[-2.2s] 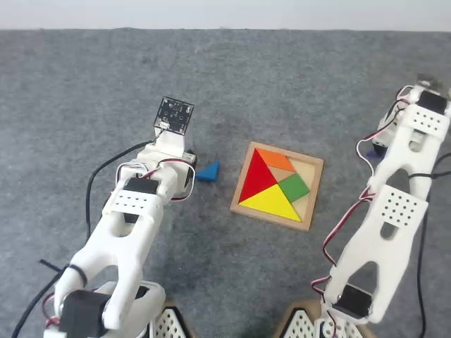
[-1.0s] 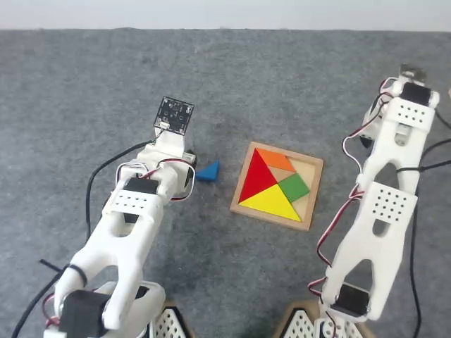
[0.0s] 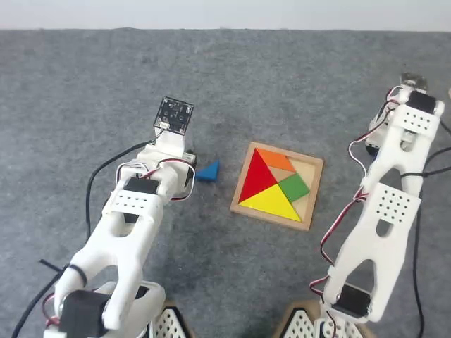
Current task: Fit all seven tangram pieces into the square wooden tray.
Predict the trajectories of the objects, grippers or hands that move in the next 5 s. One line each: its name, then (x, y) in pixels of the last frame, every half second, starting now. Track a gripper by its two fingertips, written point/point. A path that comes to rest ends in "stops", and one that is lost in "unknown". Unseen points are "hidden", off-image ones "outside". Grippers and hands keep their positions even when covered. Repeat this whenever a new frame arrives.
right gripper: (378, 152)/(395, 156) (380, 150)/(398, 154) (383, 149)/(400, 152) (384, 150)/(401, 152) (384, 154)/(401, 154) (383, 158)/(400, 157) (373, 147)/(390, 143) (371, 153)/(387, 147) (373, 159)/(388, 151) (376, 162)/(389, 153) (377, 161)/(390, 151)

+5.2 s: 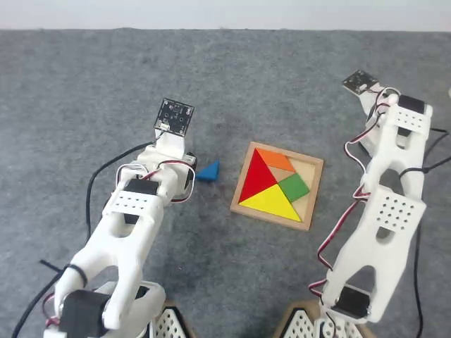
purple triangle tangram piece: hidden hidden hidden hidden (385, 188) hidden hidden hidden (371, 177) (334, 185) (314, 185)
right gripper: (378, 161)/(390, 151) (381, 167)/(393, 157) (382, 173)/(395, 167) (383, 179)/(398, 178) (382, 181)/(396, 182) (381, 181)/(395, 181) (383, 181)/(395, 182) (377, 178)/(388, 178) (366, 171)/(377, 170) (328, 179)/(340, 178) (308, 180)/(320, 179)

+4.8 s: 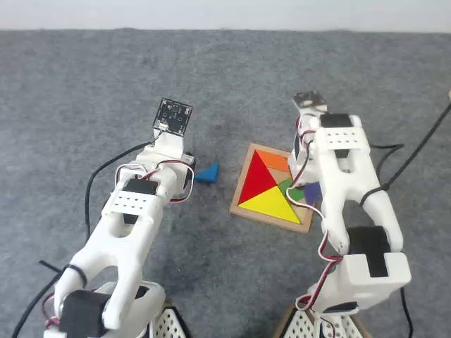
purple triangle tangram piece: (311, 189) (318, 178) (315, 165) (307, 168) (307, 170) (306, 170) (304, 166) (307, 161) (305, 170) stops
right gripper: (306, 184)/(317, 183) (312, 174)/(323, 172) (309, 163)/(319, 158) (302, 166)/(311, 161) (301, 167)/(311, 161) (300, 167)/(311, 161) (299, 161)/(311, 155) (304, 156)/(317, 151) (302, 165)/(316, 160) (310, 172)/(324, 168) (354, 200)/(368, 199)

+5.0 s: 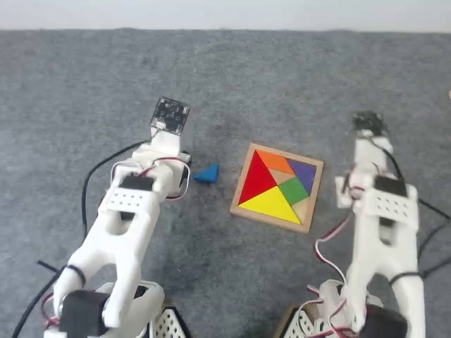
blue triangle tangram piece: (209, 173) (209, 173) hidden (205, 173) (197, 168) hidden hidden hidden hidden hidden hidden
left gripper: (164, 182)/(174, 184) (190, 163)/(202, 170) (202, 168)/(213, 178) (199, 167)/(209, 176) (193, 162)/(202, 170) (247, 174)/(256, 181) (261, 187)/(271, 194) (272, 189)/(281, 196) (284, 194)/(293, 201) (292, 195)/(301, 202) (296, 197)/(305, 204)
right gripper: (354, 200)/(368, 199) (360, 226)/(372, 227) (363, 229)/(374, 229) (363, 229)/(374, 230) (363, 229)/(373, 230) (376, 230)/(386, 233) (392, 232)/(401, 239) outside outside outside outside

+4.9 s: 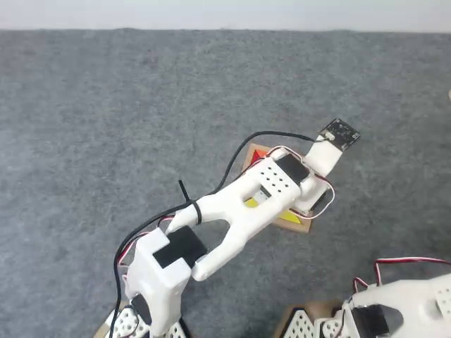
left gripper: (296, 196)/(305, 204) (295, 198)/(304, 205) (289, 192)/(303, 202) (279, 176)/(293, 186) (287, 189)/(300, 199) (288, 193)/(302, 203) (284, 190)/(297, 200) (285, 193)/(298, 203) (287, 190)/(301, 201) (294, 191)/(307, 201) (286, 185)/(299, 195)

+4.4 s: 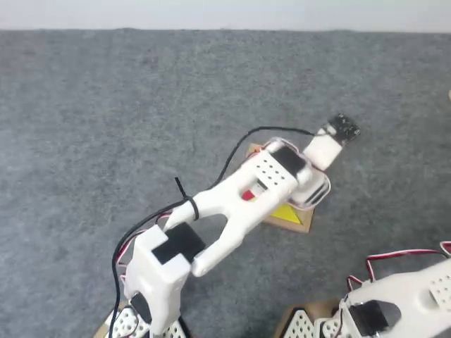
blue triangle tangram piece: hidden hidden hidden (291, 208) (291, 208) hidden (301, 206) stops
left gripper: (295, 192)/(309, 203) (287, 186)/(300, 196) (280, 180)/(292, 189) (271, 178)/(280, 185) (278, 204)/(284, 209) (288, 202)/(293, 207) (287, 197)/(293, 203) (284, 187)/(290, 193) (291, 195)/(296, 200) (280, 185)/(285, 190) (267, 173)/(273, 178)

